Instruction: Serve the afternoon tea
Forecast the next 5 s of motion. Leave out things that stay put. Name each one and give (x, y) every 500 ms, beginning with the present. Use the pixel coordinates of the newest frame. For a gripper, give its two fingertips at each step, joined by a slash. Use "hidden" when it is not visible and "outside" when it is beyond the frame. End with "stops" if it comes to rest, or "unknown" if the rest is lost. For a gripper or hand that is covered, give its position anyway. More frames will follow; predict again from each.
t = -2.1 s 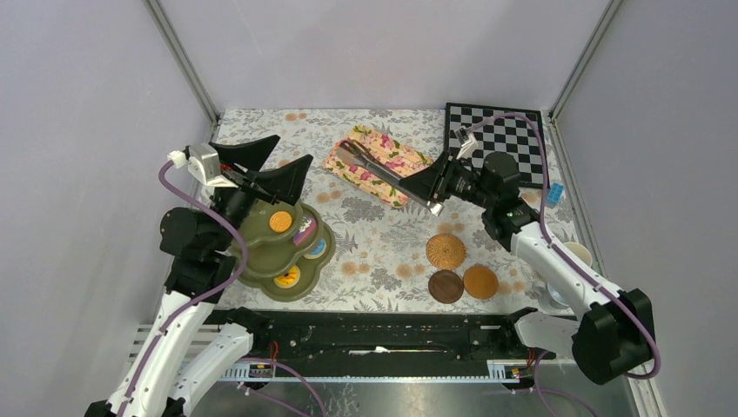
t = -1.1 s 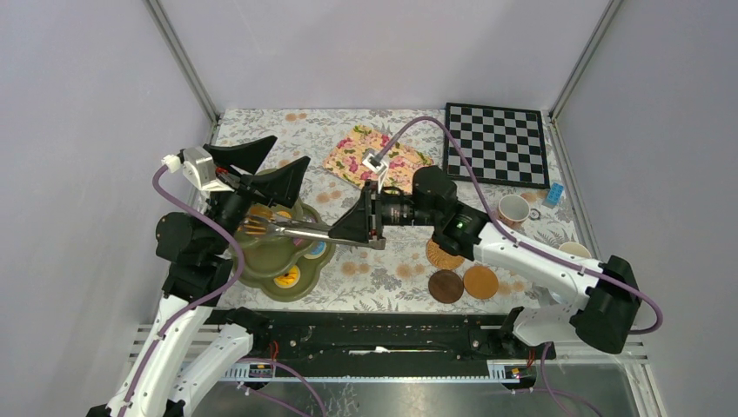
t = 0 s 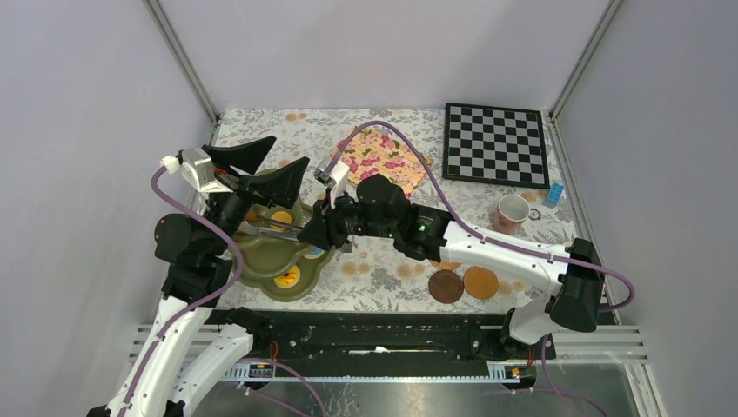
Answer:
metal tongs: (295, 233) (295, 232) (310, 229) (376, 208) (403, 197) (392, 182) stops
dark brown coaster: (445, 286) (445, 286) (445, 286) (445, 286) (445, 286) (445, 286) (445, 286) (445, 286) (445, 286) (445, 286) (428, 281)
robot's left gripper: (276, 136)/(307, 154) (276, 136)/(307, 154) (277, 135)/(307, 155) (280, 135)/(310, 154) (284, 135)/(314, 153) (285, 136)/(314, 154) (285, 136)/(315, 154) (289, 136)/(318, 154) (293, 137)/(321, 155) stops
robot's right gripper: (298, 236)/(303, 228) (297, 236)/(305, 225) (319, 233)/(327, 221) (394, 222)/(403, 216) (416, 208)/(426, 205) (392, 185)/(401, 182) (389, 187)/(404, 182) (396, 187)/(422, 180) (434, 236)/(459, 238) (433, 272)/(451, 276) (413, 277)/(424, 279)

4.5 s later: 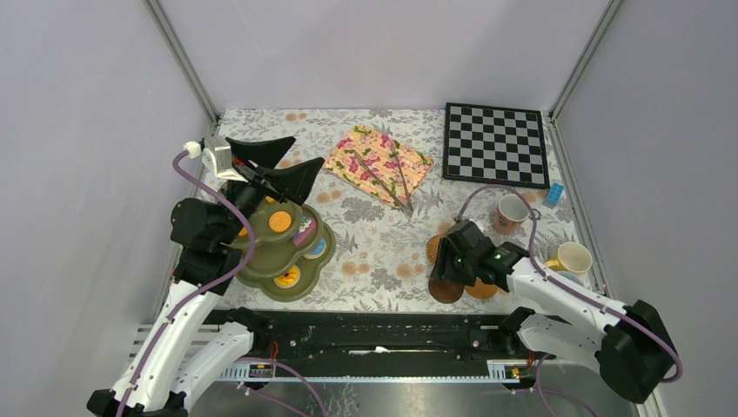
dark brown coaster: (445, 286) (427, 281) (393, 267) (363, 245) (356, 226) (357, 219) stops
robot's right gripper: (432, 276)/(449, 279) (411, 276)/(421, 277) (371, 254)/(379, 255) (347, 232)/(356, 232) (354, 215)/(365, 215) (357, 207)/(377, 204) (459, 189)/(492, 186) (495, 201)/(522, 203) (493, 205)/(504, 206) (500, 209)/(500, 209) (463, 185)/(463, 185)

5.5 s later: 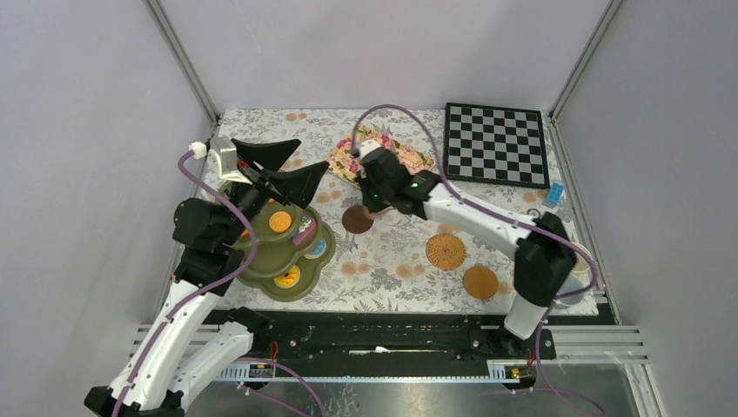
pink mug: (382, 199) (361, 207) stops
woven rattan coaster: (445, 251) (445, 251) (445, 251) (445, 251) (445, 251) (445, 251) (445, 251) (445, 251) (409, 249) (369, 254) (361, 255)
robot's left gripper: (300, 139)/(326, 160) (282, 138)/(311, 157) (282, 138)/(311, 156) (283, 138)/(312, 156) (284, 138)/(313, 156) (285, 138)/(315, 157) (291, 138)/(320, 156) stops
robot's right gripper: (366, 201)/(366, 201) (346, 209)/(346, 209) (346, 209)/(346, 209) (345, 211)/(345, 211) (338, 209)/(347, 203) (404, 201)/(422, 195) (446, 240)/(451, 239) (444, 249)/(447, 248) (390, 248)/(394, 247) (359, 253)/(362, 254) (360, 254)/(363, 254)

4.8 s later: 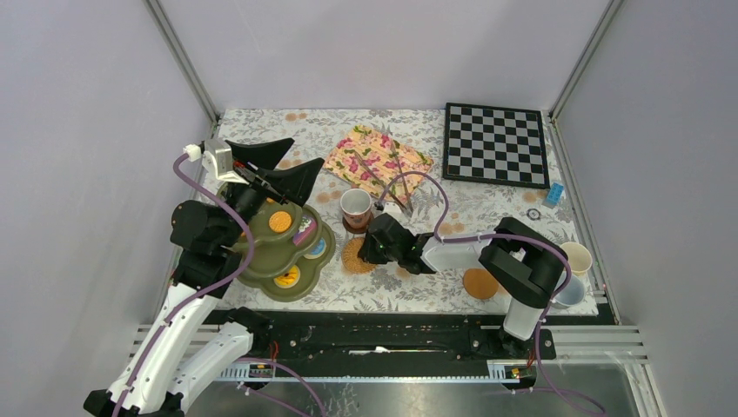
yellow mug: (570, 259) (570, 259) (570, 259) (570, 259) (570, 259) (566, 259) (566, 259) (576, 248) (541, 206) (443, 208) (391, 240)
robot's left gripper: (293, 138)/(321, 156) (294, 138)/(322, 157) (296, 139)/(324, 158) (300, 141)/(327, 161) (304, 141)/(331, 161) (305, 141)/(332, 161) (306, 142)/(332, 161) (306, 142)/(332, 161) (306, 142)/(332, 161) (304, 141)/(331, 160) (259, 141)/(291, 143)
robot's right gripper: (359, 254)/(362, 254) (378, 214)/(396, 212) (514, 202)/(542, 214) (546, 215)/(566, 237) (556, 232)/(570, 253) (559, 246)/(563, 252) (563, 247)/(564, 249) (573, 236)/(575, 239) (558, 187)/(560, 189) (431, 201)/(432, 200) (381, 257)/(382, 255)

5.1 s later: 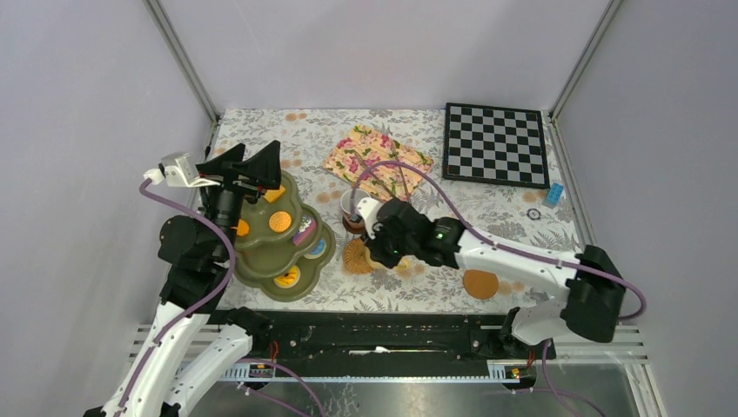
yellow mug: (383, 247) (363, 244) stops
light wooden coaster: (480, 281) (480, 281) (480, 281) (480, 281) (480, 281) (480, 281) (480, 281) (478, 281) (470, 281) (409, 291) (379, 294)
robot's left gripper: (245, 142)/(278, 139) (250, 142)/(283, 140) (250, 142)/(283, 141) (251, 142)/(284, 141) (253, 142)/(285, 142) (254, 142)/(287, 142) (259, 141)/(292, 142) stops
robot's right gripper: (372, 256)/(373, 254) (351, 250)/(352, 248) (350, 254)/(351, 252) (351, 254)/(352, 252) (350, 256)/(352, 252) (353, 247)/(372, 219) (469, 241)/(478, 242) (484, 281)/(484, 281) (462, 283)/(462, 283) (396, 291)/(396, 291) (367, 295)/(367, 295)

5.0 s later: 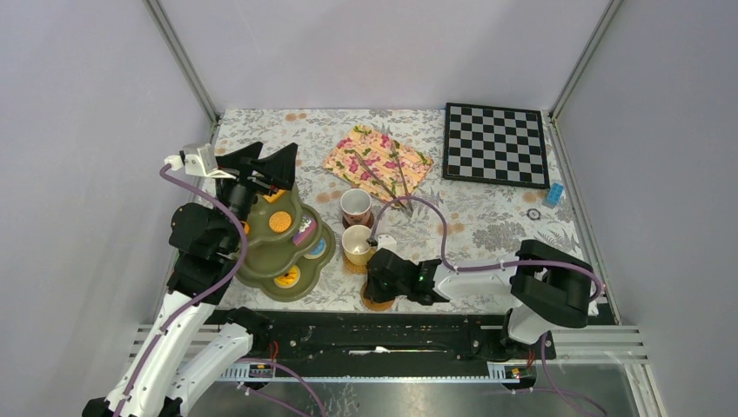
pale blue mug: hidden (562, 290) hidden hidden (562, 290) (562, 290) hidden hidden hidden hidden (428, 212)
robot's left gripper: (263, 141)/(295, 142) (263, 141)/(295, 142) (264, 141)/(296, 142) (267, 141)/(300, 143) (276, 143)/(307, 147) (279, 144)/(311, 149) (282, 145)/(313, 151) stops
robot's right gripper: (365, 295)/(365, 295) (350, 294)/(350, 294) (358, 276)/(366, 270) (463, 199)/(498, 204) (535, 228)/(559, 256) (557, 249)/(573, 282) (552, 261)/(565, 294) (550, 270)/(557, 295) (551, 278)/(553, 283) (546, 258)/(548, 261) (452, 202)/(455, 200)

